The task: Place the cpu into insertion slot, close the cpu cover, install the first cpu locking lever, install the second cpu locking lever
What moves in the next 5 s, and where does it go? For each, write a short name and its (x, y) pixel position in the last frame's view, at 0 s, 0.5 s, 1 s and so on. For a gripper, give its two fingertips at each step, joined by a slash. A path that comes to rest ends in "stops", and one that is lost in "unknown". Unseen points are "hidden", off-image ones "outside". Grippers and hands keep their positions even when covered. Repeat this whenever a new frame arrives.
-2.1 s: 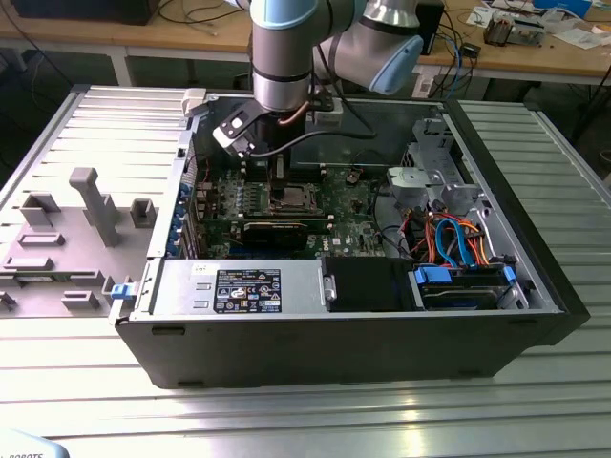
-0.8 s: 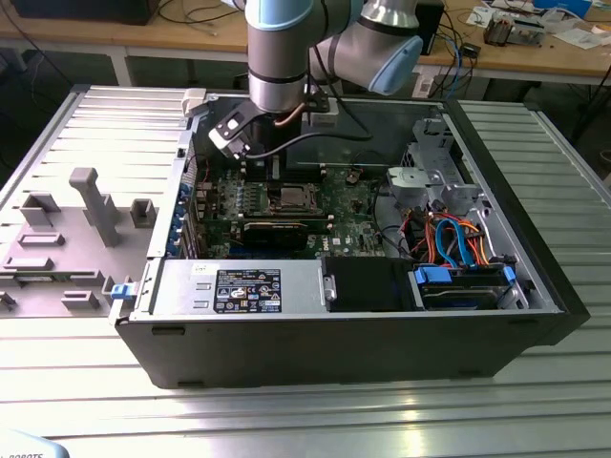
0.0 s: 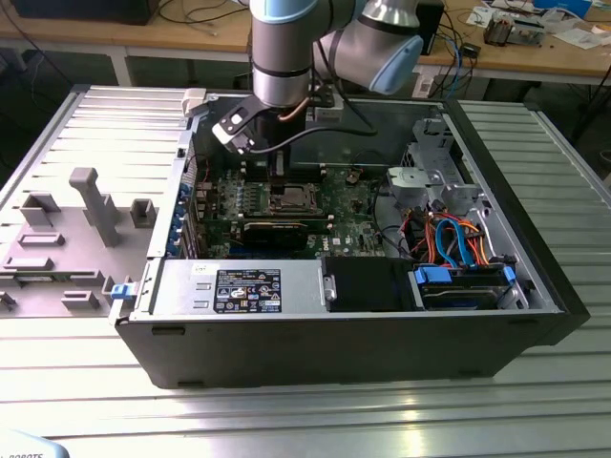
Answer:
gripper: (278, 193)/(278, 193) (289, 193)/(289, 193) (291, 193)/(291, 193) (291, 193)/(291, 193) (293, 193)/(293, 193) (293, 193)/(293, 193) (293, 192)/(293, 192) (293, 189)/(293, 189) (293, 184)/(293, 184) (293, 179)/(293, 179) (294, 172)/(294, 172)

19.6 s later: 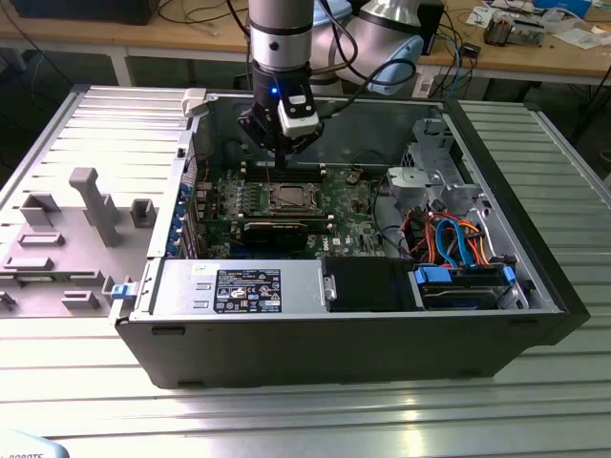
gripper: (281, 169)/(281, 169) (281, 169)/(281, 169) (281, 169)/(281, 169) (269, 170)/(268, 170) (261, 170)/(261, 170) (261, 170)/(260, 170) (258, 171)/(257, 171) (257, 171)/(256, 171) (254, 171)/(254, 171) stops

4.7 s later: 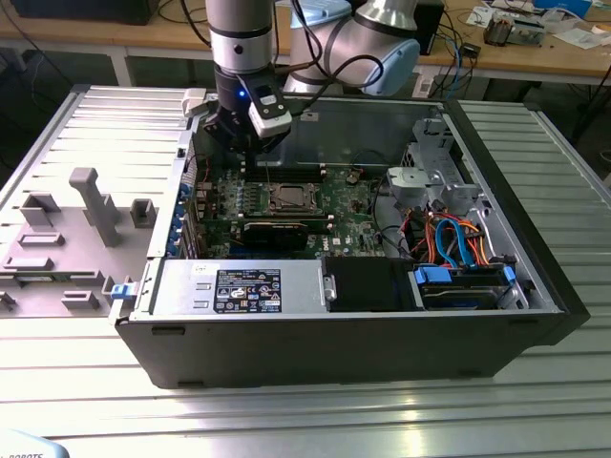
gripper: (251, 171)/(251, 171) (251, 171)/(250, 171) (252, 170)/(252, 170) (252, 168)/(252, 168) (254, 167)/(254, 167) (254, 167)/(254, 167) (254, 166)/(254, 166) (255, 165)/(255, 165) (258, 162)/(257, 162) (264, 162)/(264, 162) (265, 162)/(265, 162)

